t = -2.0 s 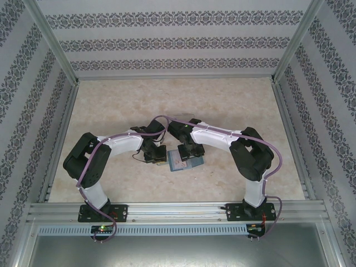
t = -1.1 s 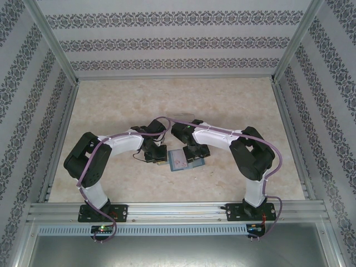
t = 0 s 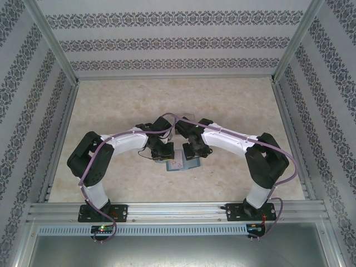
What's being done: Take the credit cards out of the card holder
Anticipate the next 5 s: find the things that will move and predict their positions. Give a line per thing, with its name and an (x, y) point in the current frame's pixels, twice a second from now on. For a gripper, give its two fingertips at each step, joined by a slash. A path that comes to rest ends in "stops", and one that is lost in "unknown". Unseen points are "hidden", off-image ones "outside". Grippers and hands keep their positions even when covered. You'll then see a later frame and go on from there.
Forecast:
pale pink floral card: (176, 160) (176, 160) (177, 160) (179, 160) (180, 160) (180, 160) (180, 160) (180, 160) (179, 160) (180, 159) (185, 159)
robot's right gripper: (189, 159)/(197, 157) (179, 157)/(183, 158) (176, 158)/(180, 159) (178, 158)/(182, 159) (178, 157)/(183, 157) (181, 158)/(185, 158) (180, 158)/(184, 159) (180, 159)/(183, 159) (181, 158)/(183, 159) (182, 157)/(182, 158) (189, 157)/(189, 157)

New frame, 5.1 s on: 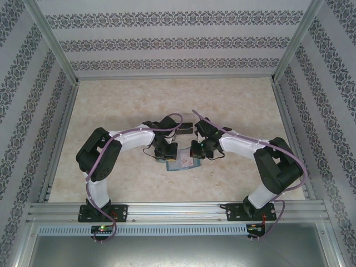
pale pink floral card: (187, 159) (189, 157) (187, 157) (186, 157) (186, 157) (187, 156) (190, 152) (192, 146) (190, 133) (187, 122) (187, 116)
robot's left gripper: (176, 160)/(176, 160) (176, 160)/(176, 160) (176, 160)/(176, 160) (176, 160)/(176, 160) (176, 160)/(176, 160) (175, 159)/(176, 158) (171, 161)/(171, 160) (167, 163)/(168, 162) (163, 163)/(164, 163) (160, 161)/(161, 160) (157, 158)/(158, 158)
robot's right gripper: (190, 156)/(191, 156) (191, 155)/(191, 155) (188, 154)/(188, 154) (184, 156)/(186, 156) (184, 155)/(185, 155) (185, 154)/(186, 154) (186, 150)/(186, 150) (186, 145)/(187, 145) (190, 133)/(190, 133) (187, 122)/(187, 122) (184, 115)/(184, 115)

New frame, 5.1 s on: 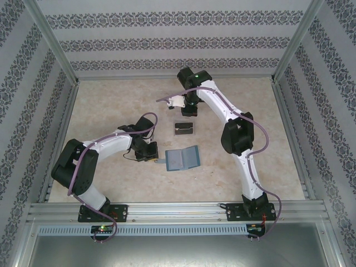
robot's left gripper: (157, 158)/(158, 158) (156, 157)/(157, 157) (156, 158)/(157, 157) (156, 158)/(157, 157) (160, 153)/(161, 152) (163, 151)/(164, 150) (166, 155)/(166, 154) (167, 158)/(168, 158) stops
robot's right gripper: (184, 115)/(184, 115) (183, 116)/(183, 116) (184, 121)/(184, 119) (183, 117)/(183, 114) (180, 110)/(181, 108) (175, 124)/(176, 124) (177, 135)/(178, 135) (176, 146)/(176, 146) (171, 155)/(174, 155) (167, 160)/(171, 160) (168, 161)/(173, 161)

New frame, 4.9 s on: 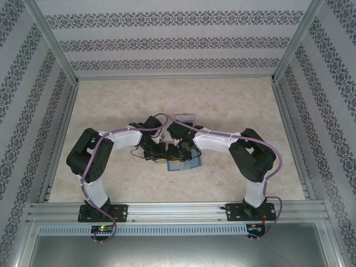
robot's left gripper: (166, 159)/(167, 159) (166, 159)/(167, 159) (166, 159)/(167, 159) (166, 159)/(167, 159) (166, 159)/(167, 159) (166, 159)/(167, 159) (167, 160)/(167, 160) (169, 159)/(170, 159) (175, 158)/(175, 158) stops
robot's right gripper: (168, 161)/(172, 161) (173, 160)/(178, 160) (178, 159)/(185, 159) (182, 159)/(190, 158) (186, 158)/(189, 158) (189, 158)/(192, 157) (193, 159)/(198, 157) (193, 157)/(198, 156) (184, 157)/(187, 157) (179, 157)/(180, 157) (178, 158)/(181, 159)

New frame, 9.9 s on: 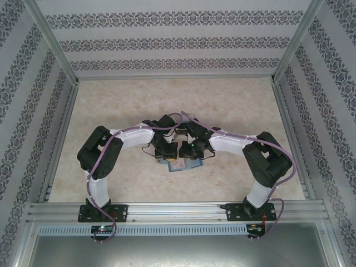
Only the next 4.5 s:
pale pink floral card: (178, 160) (179, 160) (179, 160) (179, 160) (179, 160) (179, 160) (177, 160) (179, 159) (184, 157) (186, 157)
robot's right gripper: (179, 157)/(182, 158) (178, 157)/(181, 158) (180, 157)/(184, 157) (179, 157)/(183, 157) (180, 157)/(182, 158) (180, 157)/(182, 157) (179, 157)/(179, 157) (182, 155)/(182, 155) (187, 152)/(187, 152) (186, 151)/(186, 151)

